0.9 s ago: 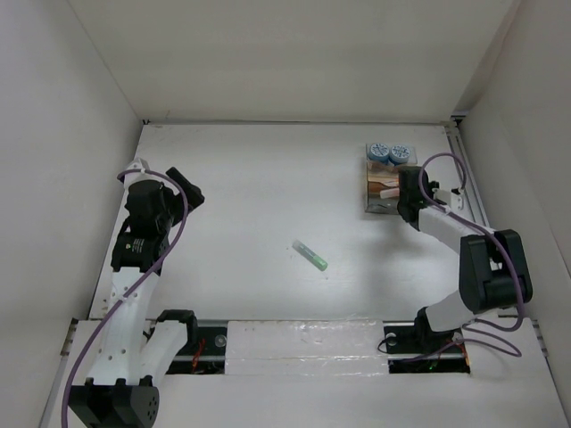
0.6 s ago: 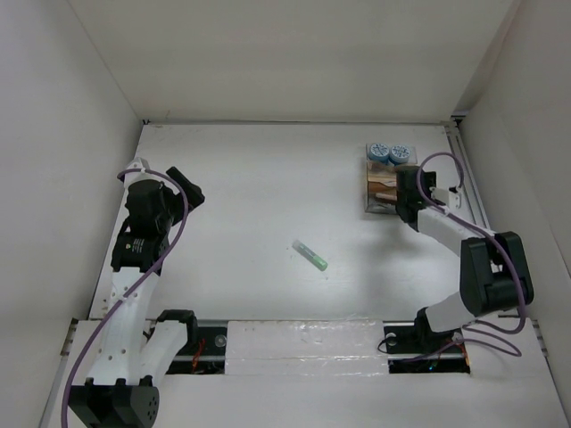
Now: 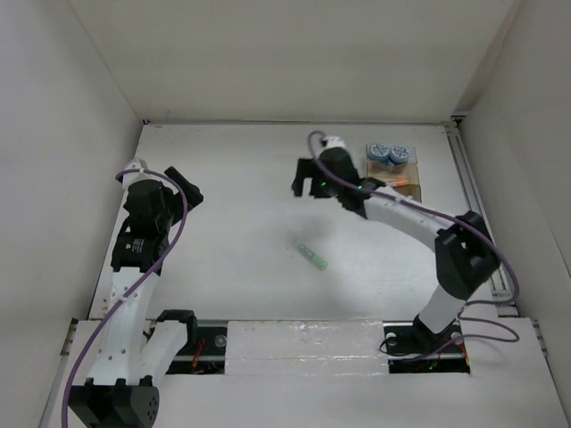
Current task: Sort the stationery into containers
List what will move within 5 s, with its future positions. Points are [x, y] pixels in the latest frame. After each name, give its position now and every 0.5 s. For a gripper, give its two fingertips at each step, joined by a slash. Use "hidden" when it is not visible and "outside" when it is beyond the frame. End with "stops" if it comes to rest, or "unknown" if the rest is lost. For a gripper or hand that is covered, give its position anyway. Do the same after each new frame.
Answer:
green highlighter: [310, 255] [310, 255] [310, 255] [314, 252] [381, 188] [395, 188] [398, 192] [394, 199] [391, 203] stops
robot's left gripper: [168, 207]/[195, 187] [168, 207]/[196, 187] [169, 207]/[197, 188] [169, 207]/[196, 187] [169, 208]/[197, 188] [169, 208]/[197, 188] [170, 208]/[198, 189] [172, 208]/[200, 189] [169, 207]/[197, 188] [154, 213]/[184, 192] [125, 240]/[156, 215]
robot's right gripper: [295, 186]/[322, 186] [285, 246]/[309, 236] [295, 248]/[305, 244] [308, 236]/[314, 235] [391, 175]/[394, 180] [413, 182]/[413, 188] [418, 188]/[418, 194] [411, 180]/[410, 203] [393, 149]/[405, 176] [372, 197]/[400, 208] [413, 226]/[433, 232]

